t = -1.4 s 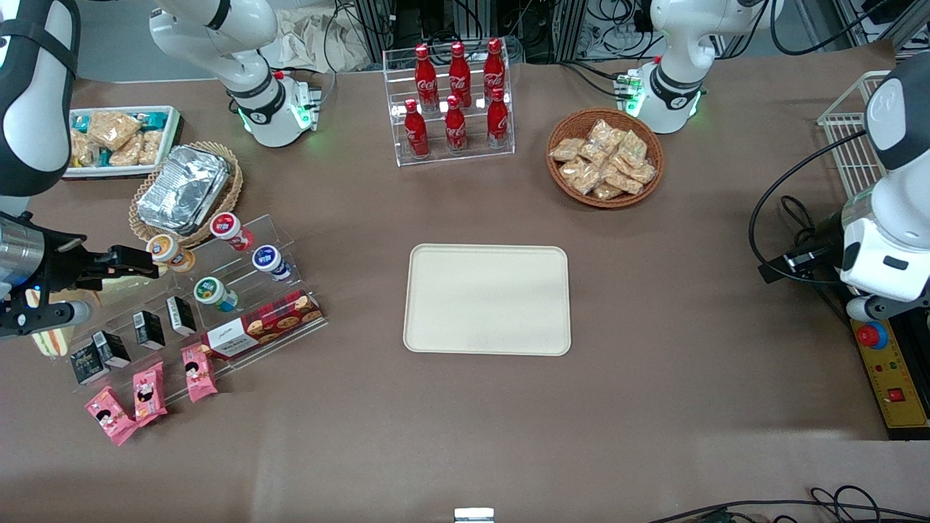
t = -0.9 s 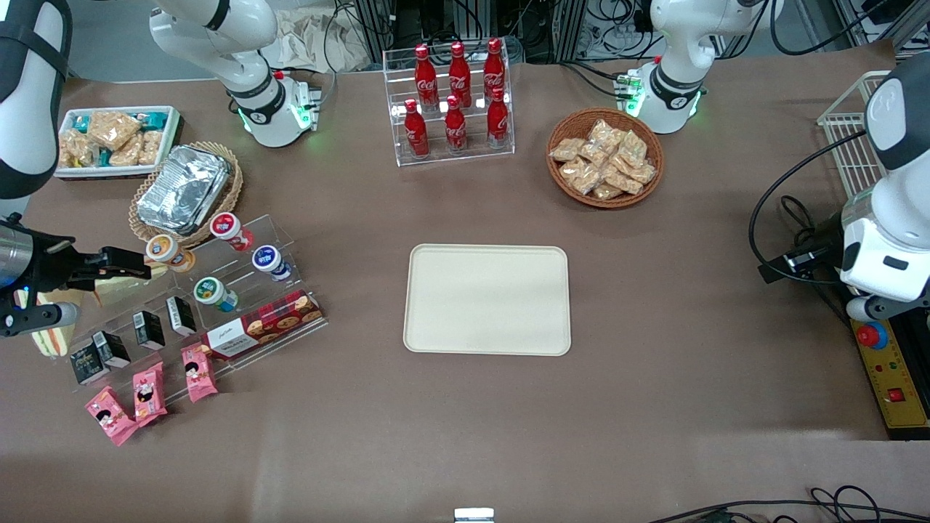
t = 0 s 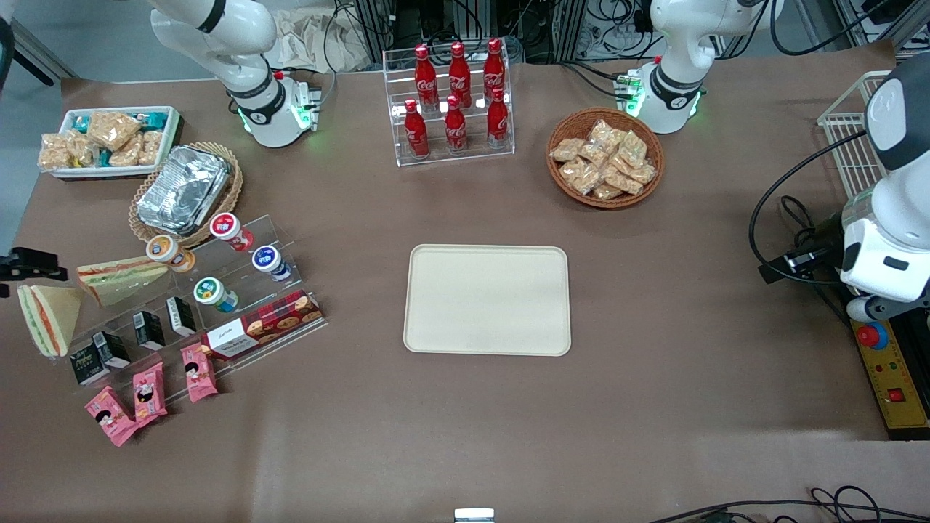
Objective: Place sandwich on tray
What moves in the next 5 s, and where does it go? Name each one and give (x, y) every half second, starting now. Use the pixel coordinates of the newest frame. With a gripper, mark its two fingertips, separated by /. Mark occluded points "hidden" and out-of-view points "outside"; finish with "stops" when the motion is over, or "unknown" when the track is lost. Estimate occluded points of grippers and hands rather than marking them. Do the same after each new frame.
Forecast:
wrapped triangular sandwich: (49, 315) (49, 315) (49, 315) (49, 315) (49, 315) (41, 318) (32, 321) (35, 325) (103, 330) (210, 319) (317, 308)
gripper: (8, 289)/(62, 275) outside/(41, 276) outside/(38, 275) (3, 301)/(50, 285) (19, 302)/(64, 287) (32, 305)/(68, 293) (37, 307)/(57, 299) (3, 310)/(26, 299) (88, 321)/(108, 302) (210, 311)/(224, 289) (285, 309)/(295, 288)

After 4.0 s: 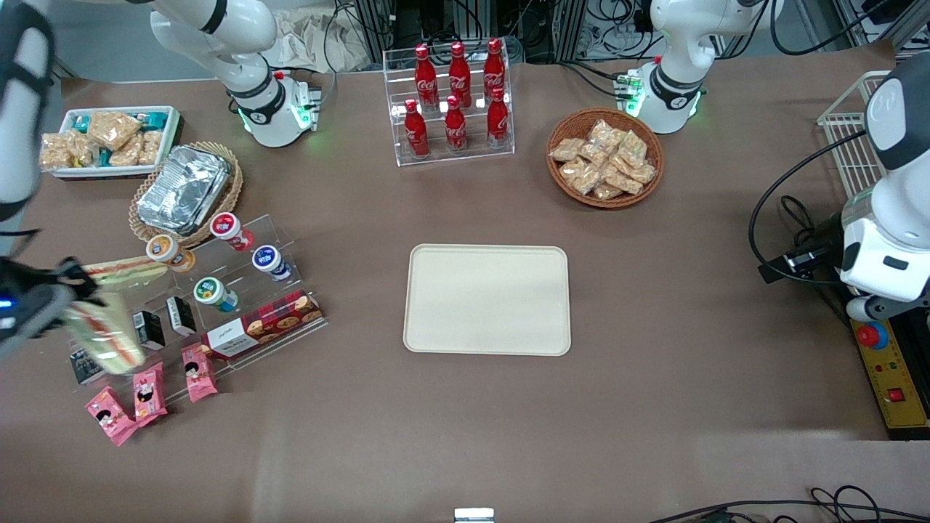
wrapped triangular sandwich: (103, 330) (210, 319) (317, 308) (413, 300) (447, 305) (472, 312) (466, 318) stops
gripper: (88, 321)/(108, 302) (210, 311)/(224, 289) (285, 309)/(295, 288) (386, 295)/(392, 275) (440, 302)/(443, 284) (455, 315)/(457, 297) (451, 325)/(454, 305) (446, 333)/(455, 294) (354, 335)/(384, 296) (199, 320)/(244, 286) (71, 293)/(121, 275)

